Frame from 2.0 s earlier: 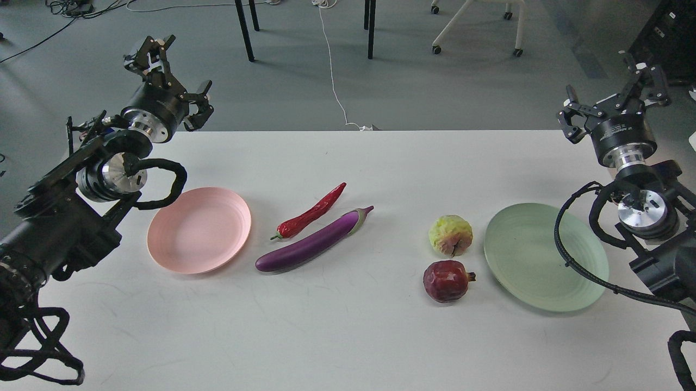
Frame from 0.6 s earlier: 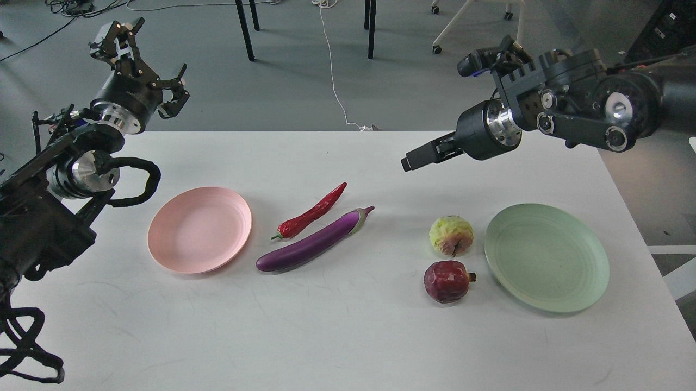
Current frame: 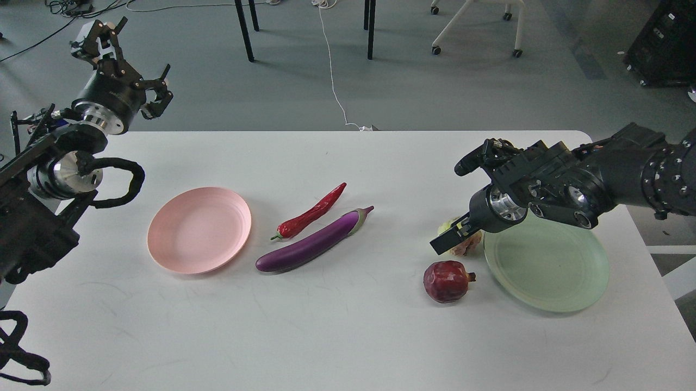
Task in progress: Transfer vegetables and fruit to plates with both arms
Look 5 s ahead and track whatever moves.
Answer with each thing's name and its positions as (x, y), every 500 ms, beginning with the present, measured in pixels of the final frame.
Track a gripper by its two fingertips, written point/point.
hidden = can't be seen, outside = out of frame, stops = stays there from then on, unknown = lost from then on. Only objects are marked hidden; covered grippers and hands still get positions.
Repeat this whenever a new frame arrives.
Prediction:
yellow-green peach: (460, 236) (464, 217) (496, 208) (543, 240) (512, 225) (509, 231) (510, 230) (514, 224) (546, 218) (555, 228) (554, 228)
dark red pomegranate: (447, 281) (447, 281) (447, 281) (447, 281) (447, 281) (449, 282) (441, 274) (502, 240) (513, 252) (526, 264) (519, 257)
robot's left gripper: (120, 19)/(163, 61) (120, 39)/(161, 78) (119, 36)/(161, 76) (123, 38)/(164, 78) (123, 37)/(164, 77) (112, 35)/(154, 76) (112, 38)/(154, 78) (107, 35)/(149, 76) (106, 21)/(150, 64) (152, 15)/(180, 67) (284, 77)/(261, 96)
robot's right gripper: (439, 246)/(465, 228) (436, 243)/(454, 230) (496, 215)/(519, 201) (525, 243)/(559, 225) (458, 230)/(489, 211) (420, 288)/(447, 263) (435, 286)/(448, 271) (497, 251)/(513, 235) (502, 259)/(533, 240) (450, 107)/(477, 119) (528, 10)/(514, 58)

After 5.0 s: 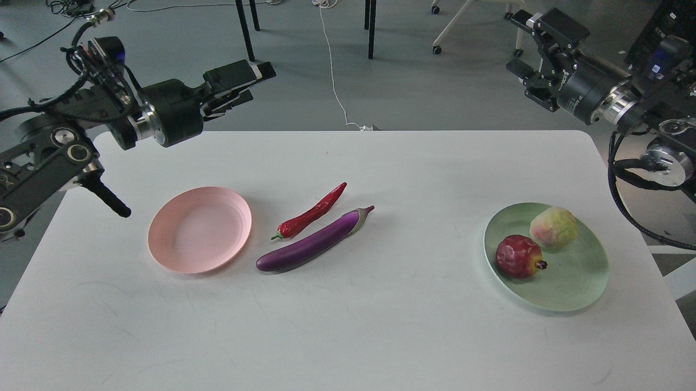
purple eggplant: (314, 242) (314, 242) (314, 242) (319, 239) (229, 193) (208, 209) (194, 231) stops
red chili pepper: (311, 214) (311, 214) (311, 214) (311, 214) (311, 214) (311, 214) (311, 214) (311, 214) (310, 213) (272, 165) (217, 190)
robot's left gripper: (287, 80)/(263, 98) (326, 202)/(300, 179) (331, 244)/(317, 226) (321, 246)/(315, 238) (241, 185)/(234, 180) (195, 225)/(164, 209) (278, 156)/(256, 139) (318, 214)/(306, 199) (307, 225)/(300, 217) (295, 180)/(290, 175) (188, 209)/(182, 204)
robot's right gripper: (532, 9)/(516, 57) (604, 53)/(557, 94) (606, 93)/(556, 126) (612, 79)/(560, 114) (610, 78)/(558, 114) (607, 78)/(556, 113) (610, 80)/(559, 115) (608, 80)/(557, 115) (614, 81)/(563, 116) stops

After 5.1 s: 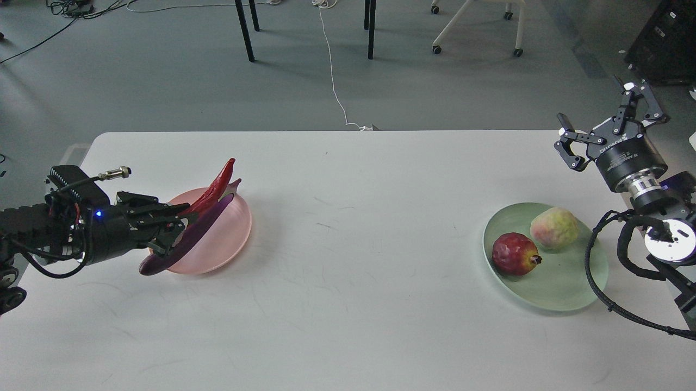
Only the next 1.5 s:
red chili pepper: (203, 201) (212, 234) (213, 241) (213, 241)
robot's left gripper: (193, 215)/(187, 210) (220, 249)/(196, 227) (202, 91)/(182, 112) (113, 19)/(153, 62)
robot's right gripper: (613, 77)/(562, 111) (611, 76)/(560, 110) (654, 46)/(594, 78) (643, 35)/(581, 64)

